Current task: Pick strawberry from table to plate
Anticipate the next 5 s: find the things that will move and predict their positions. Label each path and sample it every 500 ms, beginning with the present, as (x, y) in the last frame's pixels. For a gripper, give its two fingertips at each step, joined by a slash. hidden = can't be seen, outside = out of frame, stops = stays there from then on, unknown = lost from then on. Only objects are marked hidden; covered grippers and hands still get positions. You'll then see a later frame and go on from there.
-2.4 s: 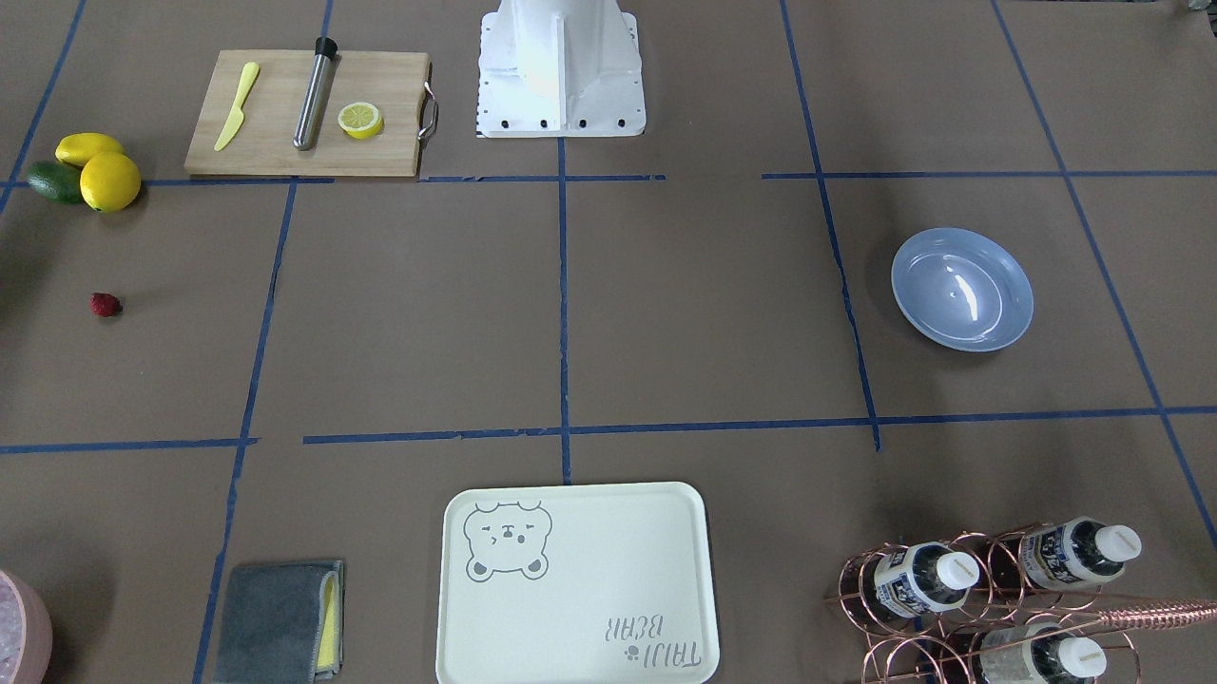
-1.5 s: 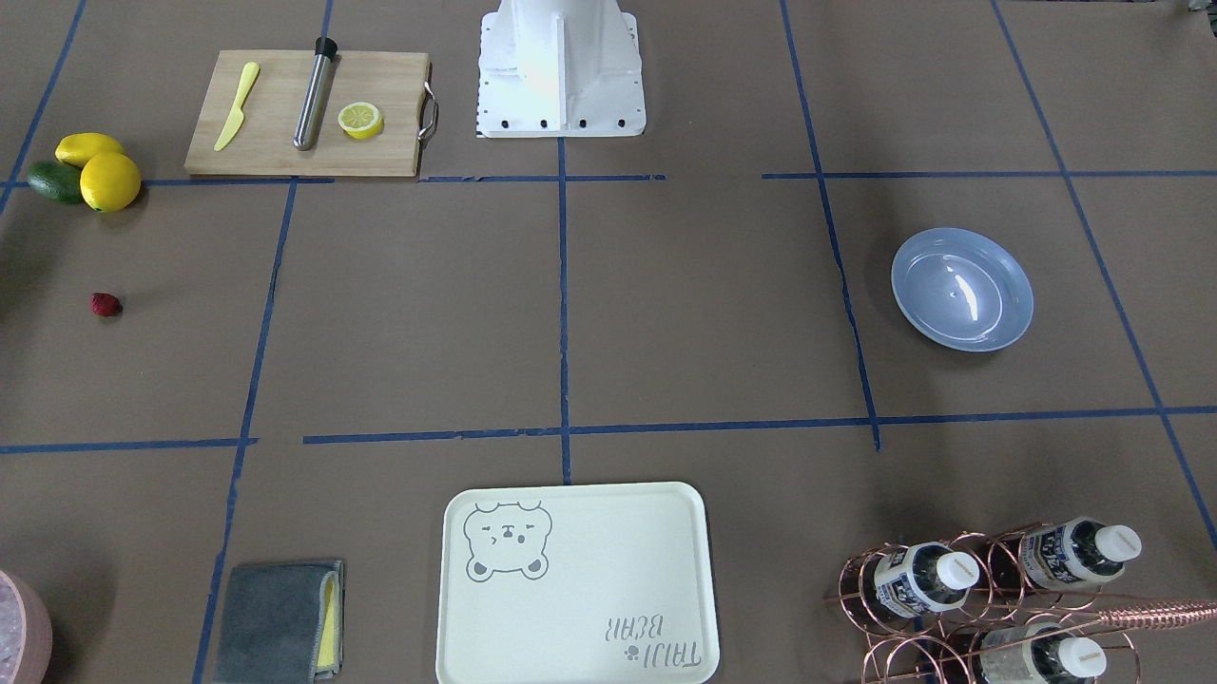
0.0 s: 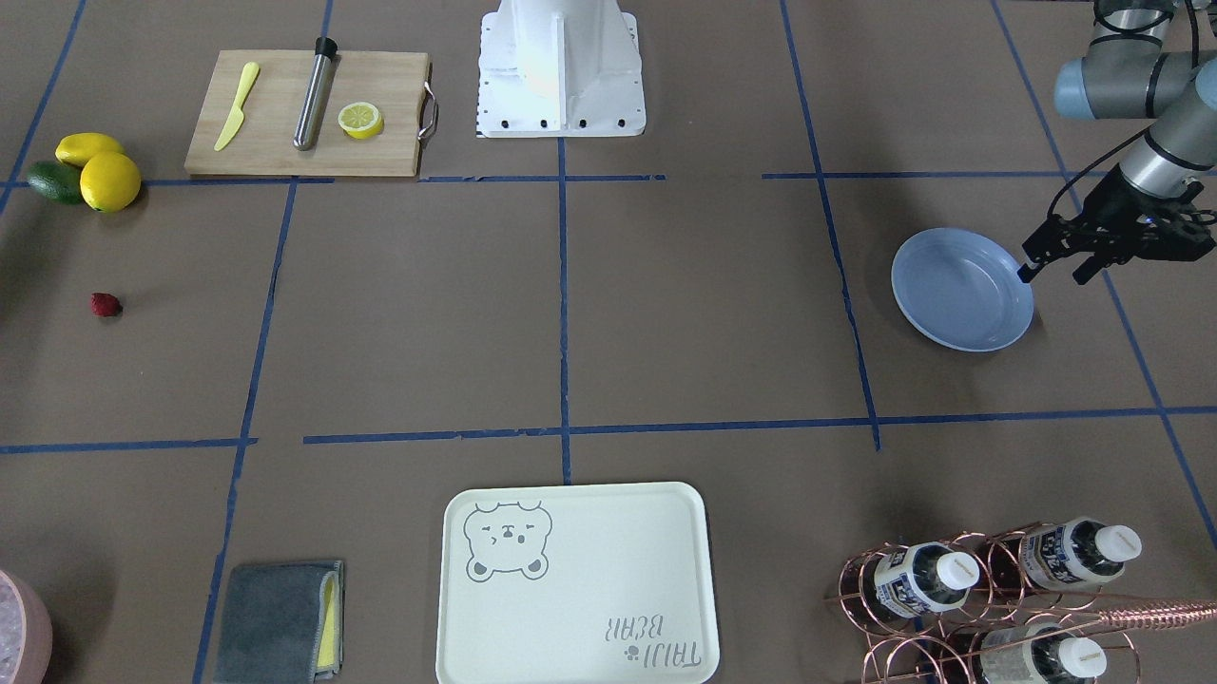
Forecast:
blue plate: (962, 289) (962, 289) (962, 289) (957, 289) (948, 289) (862, 297) (776, 306) (697, 308) (638, 295) (580, 281) (563, 277)
robot's left gripper: (1076, 281)/(1024, 278) (1059, 290)/(1011, 288) (1049, 294)/(1007, 293) (1034, 296)/(1012, 295) (1014, 290)/(1011, 289) (1015, 287)/(1012, 287) (935, 308)/(932, 308) (737, 283)/(734, 283) (632, 254)/(629, 255) (627, 255)/(625, 256) (649, 245)/(608, 251)
robot's right gripper: outside outside outside outside outside outside outside outside (57, 330)/outside (82, 322)/(19, 325) (105, 317)/(41, 319)

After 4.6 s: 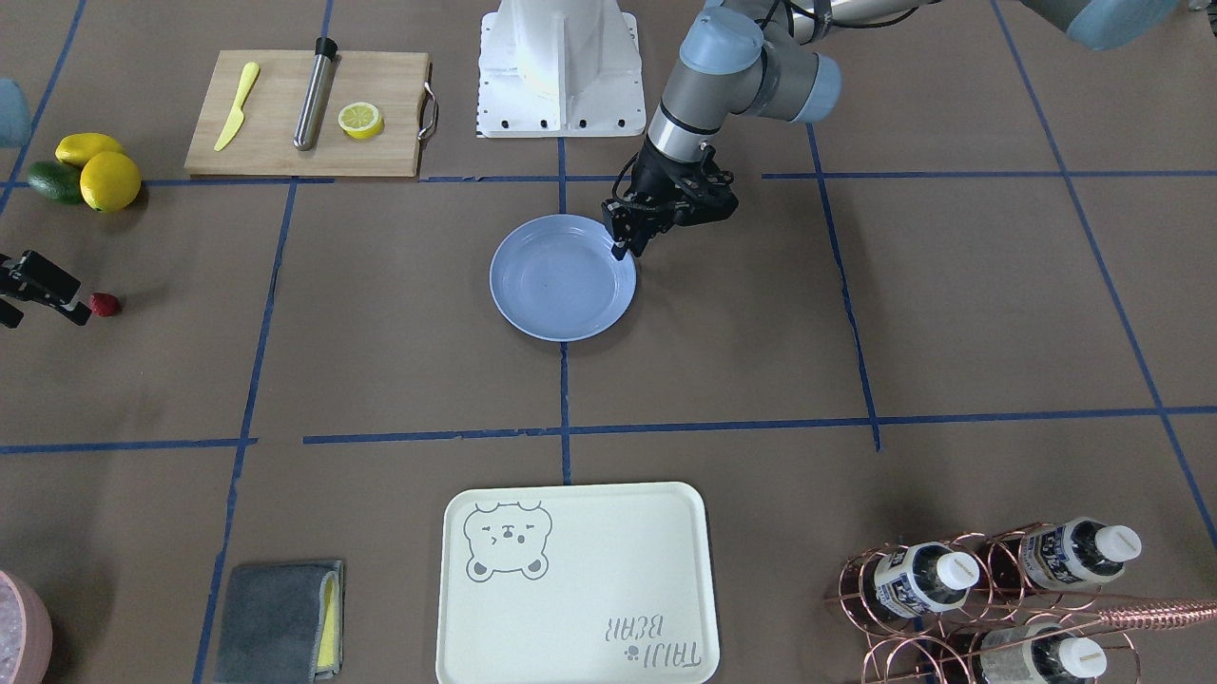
robot's left gripper: (629, 254)/(623, 255) (658, 241)/(608, 248) (667, 239)/(614, 246) (669, 240)/(616, 247) (669, 241)/(616, 248) (669, 241)/(616, 248) (669, 241)/(616, 248) (671, 242)/(617, 249) (712, 263)/(657, 270) (795, 281)/(732, 288) (936, 307)/(865, 310)
robot's right gripper: (85, 321)/(22, 323) (119, 313)/(56, 316) (146, 303)/(84, 306) (150, 302)/(92, 305) (147, 305)/(91, 308) (134, 310)/(78, 311) (123, 315)/(90, 316) (113, 314)/(91, 315) (144, 314)/(121, 315) (321, 306)/(297, 306) (495, 274)/(472, 271)

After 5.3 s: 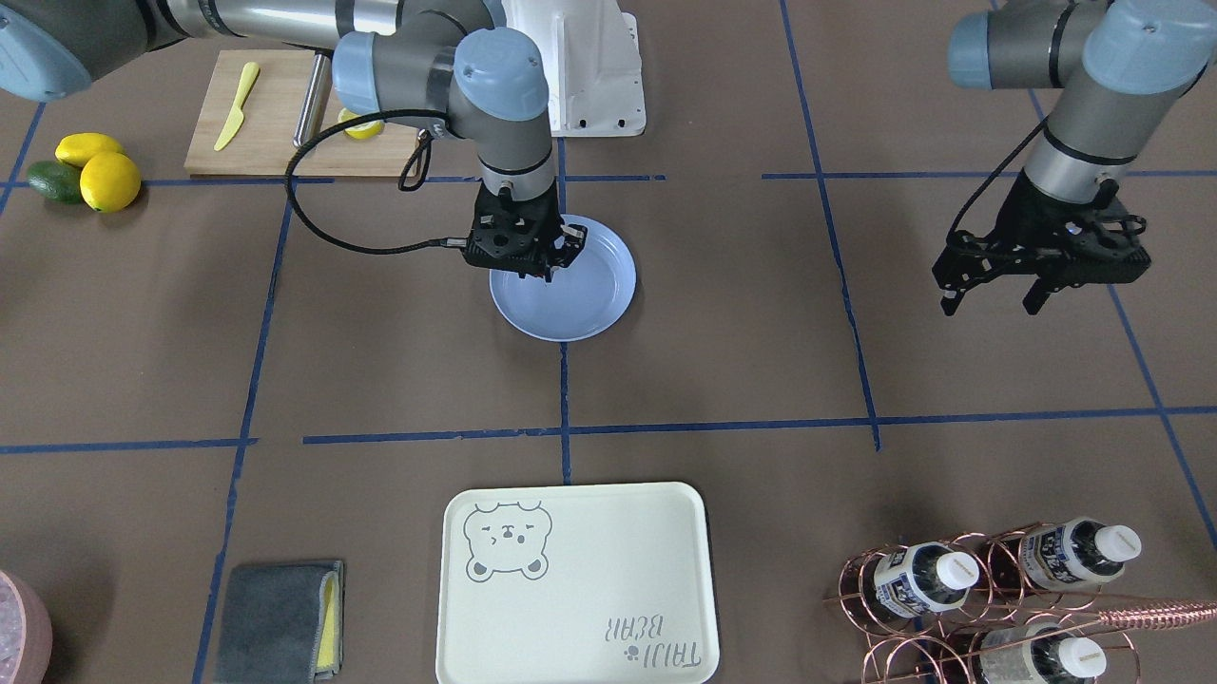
robot's left gripper: (1023, 310)/(947, 309) (1097, 307)/(1017, 304) (1108, 308)/(1028, 305) (1114, 310)/(1033, 308) (1156, 307)/(1072, 298) outside/(1191, 277) outside outside outside outside outside
robot's right gripper: (547, 279)/(525, 275) (574, 294)/(553, 291) (580, 294)/(554, 290) (590, 292)/(527, 281) (460, 298)/(382, 290) (191, 318)/(97, 325) outside outside outside outside outside

